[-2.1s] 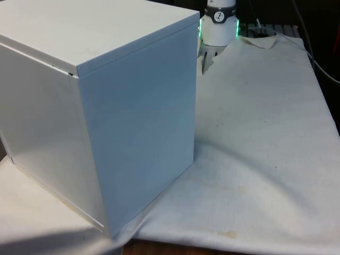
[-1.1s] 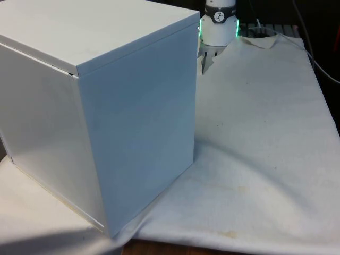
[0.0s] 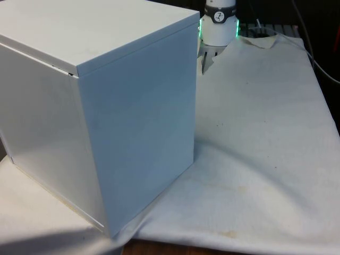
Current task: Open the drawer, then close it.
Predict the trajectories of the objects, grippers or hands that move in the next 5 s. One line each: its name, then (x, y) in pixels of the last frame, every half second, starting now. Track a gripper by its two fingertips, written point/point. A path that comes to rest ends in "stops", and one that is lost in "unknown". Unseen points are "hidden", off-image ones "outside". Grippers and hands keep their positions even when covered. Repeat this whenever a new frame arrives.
robot gripper: outside outside outside outside (147, 11)/(161, 15) (147, 11)/(160, 15) (148, 13)/(157, 15) (149, 13)/(153, 15) (149, 13)/(152, 14) (149, 12)/(153, 13) (151, 10)/(154, 11)

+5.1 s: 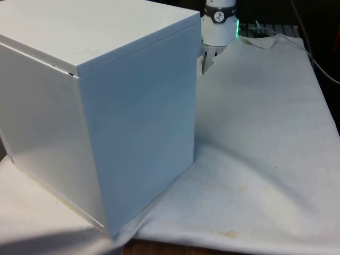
white drawer: (106, 36) (121, 32) (133, 28) (142, 25) (150, 23) (157, 24) (163, 25) (160, 22) (163, 31) stops
robot gripper: (151, 10)/(155, 11) (161, 5)/(165, 6) (170, 2)/(173, 3) outside outside outside outside outside (199, 9)/(214, 14) (203, 9)/(220, 14) (203, 12)/(221, 18)

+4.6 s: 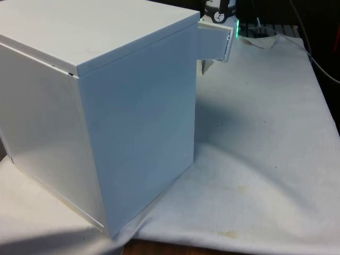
white drawer: (164, 33) (164, 33) (164, 33) (164, 33) (164, 33) (164, 33) (164, 33) (162, 33) (155, 32) (148, 30) (136, 31)
robot gripper: (203, 9)/(222, 14) (203, 13)/(220, 19) (199, 16)/(215, 21) (194, 21)/(208, 25) (188, 22)/(202, 26) (182, 22)/(196, 26) (178, 23)/(190, 26) (173, 22)/(186, 26) (169, 20)/(182, 24) (164, 17)/(178, 21) (156, 15)/(170, 18)

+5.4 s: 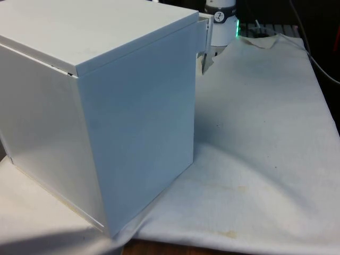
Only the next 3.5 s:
robot gripper: (149, 12)/(162, 16) (142, 11)/(155, 15) (137, 11)/(150, 15) (134, 10)/(147, 14) (134, 8)/(147, 12) outside outside outside

